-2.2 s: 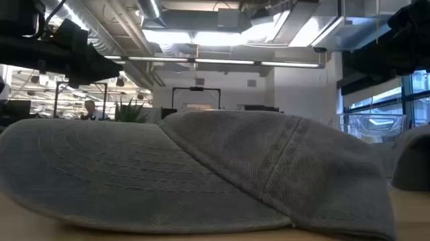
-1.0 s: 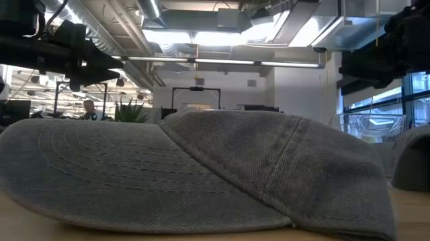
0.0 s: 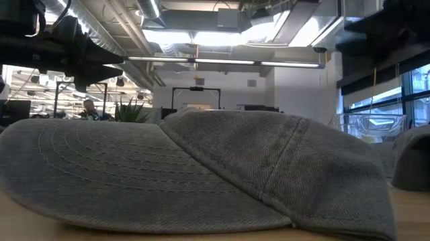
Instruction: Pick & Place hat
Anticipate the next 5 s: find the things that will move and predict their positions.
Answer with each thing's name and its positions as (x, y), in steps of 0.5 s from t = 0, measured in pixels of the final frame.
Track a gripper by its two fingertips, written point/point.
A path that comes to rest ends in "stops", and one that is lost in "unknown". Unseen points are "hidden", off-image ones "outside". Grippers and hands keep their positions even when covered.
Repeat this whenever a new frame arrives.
dark gray cap: (413, 159) (413, 159) (413, 159) (413, 159) (413, 160) (410, 157) (381, 119) (273, 21) (247, 0) (243, 0) (235, 0)
robot's left gripper: (123, 73)/(124, 62) (123, 73)/(124, 63) (123, 73)/(124, 63) (123, 73)/(124, 63) (123, 73)/(124, 63) (123, 74)/(124, 63) (124, 58)/(123, 45) (122, 24)/(117, 9) (150, 24)/(148, 12) (190, 12)/(195, 4) (196, 12)/(204, 7)
robot's right gripper: (343, 29)/(334, 46) (359, 70)/(346, 84) (380, 125)/(364, 133) (377, 137)/(362, 148) (407, 141)/(388, 159) (421, 137)/(416, 142) (392, 67)/(390, 70) outside outside outside outside

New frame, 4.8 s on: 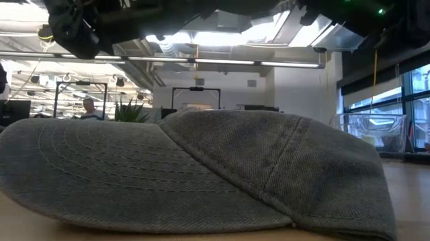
dark gray cap: (236, 0) (232, 0) (230, 0) (230, 2) (230, 3) (230, 4) (230, 10) (233, 32) (224, 56) (223, 29) (224, 32)
robot's left gripper: (199, 12)/(206, 5) (189, 5)/(199, 2) outside outside outside outside outside (199, 8)/(200, 8) (203, 30)/(203, 30) outside (205, 2)/(205, 2)
robot's right gripper: outside outside outside outside outside outside outside (259, 18)/(262, 25) (275, 48)/(279, 52) outside outside

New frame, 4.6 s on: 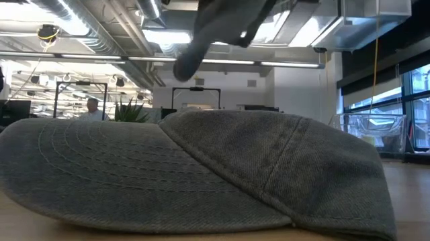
dark gray cap: (223, 23) (224, 34) (225, 44) (224, 49) (224, 54) (230, 56) (242, 53) (239, 50) (235, 47) (229, 60) (217, 95)
robot's left gripper: outside (206, 3)/(206, 2) (206, 3)/(206, 2) (206, 3)/(206, 3) (201, 9)/(201, 8) (193, 17)/(193, 16) (172, 11)/(172, 10) outside (139, 3)/(139, 3) outside (136, 1)/(136, 0)
robot's right gripper: outside outside outside outside/(230, 2) (230, 2)/(231, 3) (237, 10)/(237, 10) (248, 8)/(248, 8) outside (249, 8)/(249, 8) (243, 34)/(243, 34) (227, 66)/(227, 66)

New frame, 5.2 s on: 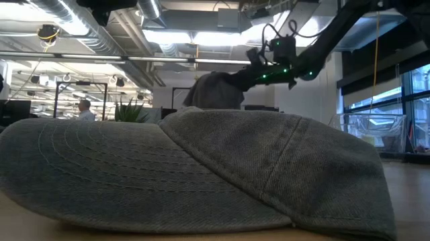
dark gray cap: (214, 104) (214, 106) (214, 108) (217, 110) stops
robot's left gripper: (137, 3)/(137, 3) (137, 3)/(137, 3) (137, 3)/(137, 3) (137, 6)/(137, 6) (137, 6)/(137, 6) (137, 9)/(137, 9) (136, 9)/(136, 9) (145, 8)/(145, 8) outside (191, 15)/(192, 13) (205, 46)/(209, 38)
robot's right gripper: (224, 76)/(224, 76) (224, 81)/(224, 81) (224, 86)/(228, 85) (241, 77)/(246, 78) (274, 98)/(272, 99) (278, 130)/(274, 128) (282, 143)/(277, 138) (282, 127)/(281, 126) (283, 69)/(283, 69) (279, 50)/(279, 50) (274, 62)/(274, 62)

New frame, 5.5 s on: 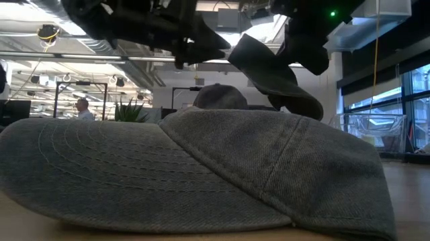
light gray denim cap: (198, 171) (198, 171) (198, 171) (198, 171) (198, 171) (194, 172) (189, 173) (185, 174) (179, 172) (176, 170) (176, 170)
dark green cap: (275, 79) (277, 81) (270, 82) (254, 78) (250, 73) (251, 71) (252, 68) (249, 67) (243, 66) (261, 59) (301, 54)
robot's left gripper: (226, 54)/(231, 46) (238, 50)/(243, 41) (240, 47)/(241, 45) (242, 36)/(242, 36) (230, 33)/(230, 33) (223, 17)/(223, 18) (224, 15)/(224, 15) (232, 16)/(231, 17) outside (202, 20)/(194, 18) (188, 39)/(182, 35)
robot's right gripper: (272, 66)/(272, 66) (272, 67)/(272, 67) (267, 66)/(267, 66) (277, 56)/(274, 56) (276, 51)/(263, 53) (265, 61)/(254, 59) (259, 42)/(246, 45) (252, 52)/(248, 52) (250, 46)/(248, 46) (271, 28)/(270, 28) (305, 15)/(304, 14)

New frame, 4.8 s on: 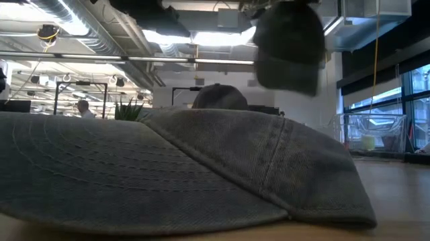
light gray denim cap: (176, 170) (176, 170) (176, 170) (176, 170) (176, 170) (176, 170) (176, 170) (176, 170) (176, 170) (182, 169) (191, 167)
dark green cap: (289, 48) (315, 66) (326, 98) (328, 116) (328, 123) (328, 127) stops
robot's left gripper: (189, 35)/(183, 31) (189, 41)/(183, 37) (190, 46)/(184, 43) (190, 47)/(184, 45) (190, 51)/(186, 50) (190, 51)/(187, 49) (189, 51)/(186, 48) (188, 49)/(185, 43) (201, 62)/(197, 56) (197, 68)/(192, 62) (190, 74)/(185, 68)
robot's right gripper: (294, 12)/(294, 11) (317, 34)/(316, 32) (314, 70)/(312, 69) (313, 90)/(311, 88) (315, 94)/(312, 90) (313, 87)/(308, 77) (260, 65)/(260, 69) (265, 76)/(262, 85) (276, 87)/(271, 103) (265, 108)/(263, 119) (254, 174)/(262, 172)

